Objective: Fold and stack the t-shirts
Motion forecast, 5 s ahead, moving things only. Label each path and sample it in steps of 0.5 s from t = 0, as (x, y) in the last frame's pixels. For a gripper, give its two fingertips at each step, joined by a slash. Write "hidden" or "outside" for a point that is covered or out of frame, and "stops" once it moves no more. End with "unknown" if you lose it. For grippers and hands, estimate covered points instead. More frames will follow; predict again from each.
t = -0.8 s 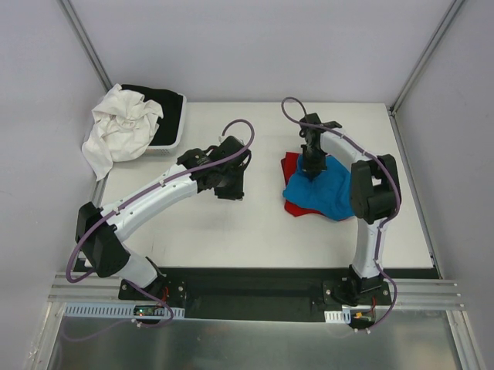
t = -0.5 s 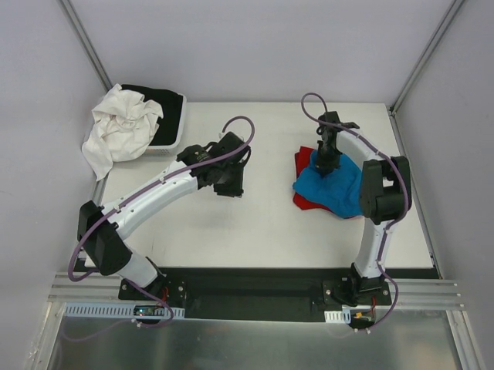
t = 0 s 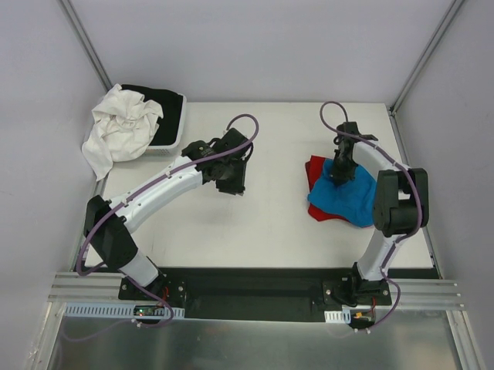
blue t-shirt: (347, 193) (358, 201) (368, 208) (373, 207) (374, 207) (374, 207) (374, 207) (374, 207) (374, 201) (375, 184) (375, 180)
red t-shirt: (337, 190) (349, 199) (359, 207) (365, 205) (366, 204) (366, 204) (366, 204) (366, 204) (366, 199) (367, 183) (367, 178)
robot's right gripper: (337, 184)/(337, 184) (350, 194)/(350, 194) (363, 203)/(363, 203) (368, 201)/(368, 201) (373, 192)/(373, 193) (370, 216)/(370, 216) (380, 228)/(380, 228) (390, 218)/(390, 218) (384, 219)/(384, 219) (385, 194)/(385, 194) (384, 191)/(384, 191)

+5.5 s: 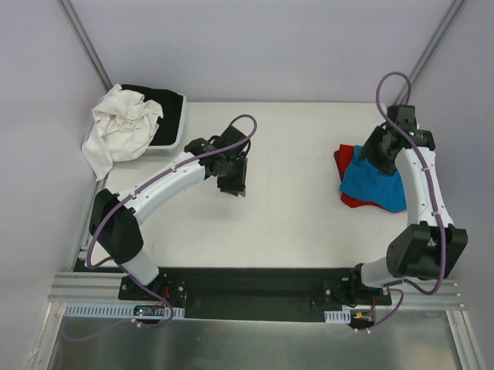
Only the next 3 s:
robot's left gripper: (239, 193)/(244, 194) (223, 196)/(246, 197) (202, 209)/(229, 207) (192, 221)/(218, 215) (180, 228)/(204, 215) (167, 232)/(196, 216) (155, 223)/(183, 208)
robot's right gripper: (362, 162)/(379, 172) (340, 205)/(354, 211) (313, 213)/(337, 220) (313, 226)/(337, 234) (312, 217)/(336, 225) (324, 229)/(351, 232) (322, 227)/(349, 231)

